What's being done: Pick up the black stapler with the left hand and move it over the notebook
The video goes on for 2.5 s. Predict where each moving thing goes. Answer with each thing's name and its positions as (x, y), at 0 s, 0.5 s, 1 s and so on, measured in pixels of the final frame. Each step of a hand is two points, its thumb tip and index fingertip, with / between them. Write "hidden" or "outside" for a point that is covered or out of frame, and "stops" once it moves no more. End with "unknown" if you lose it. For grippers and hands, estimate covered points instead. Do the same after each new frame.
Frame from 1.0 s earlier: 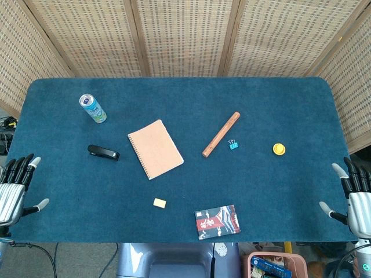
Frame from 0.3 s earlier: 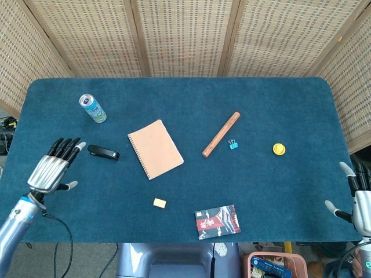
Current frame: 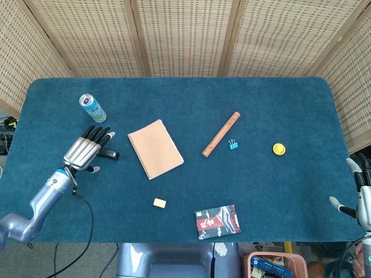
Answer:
black stapler: (104, 152) (104, 152) (104, 151) (121, 149) (153, 141) hidden
left robot hand: (99, 168)/(114, 133) (106, 163)/(114, 142) (107, 156)/(113, 141) (123, 155)/(132, 141) (160, 148)/(169, 132) (159, 145)/(165, 129)
right robot hand: (330, 197)/(347, 159) (334, 195)/(353, 157) (333, 194)/(352, 156) (336, 195)/(355, 157) (340, 193)/(361, 156) (345, 194)/(368, 158)

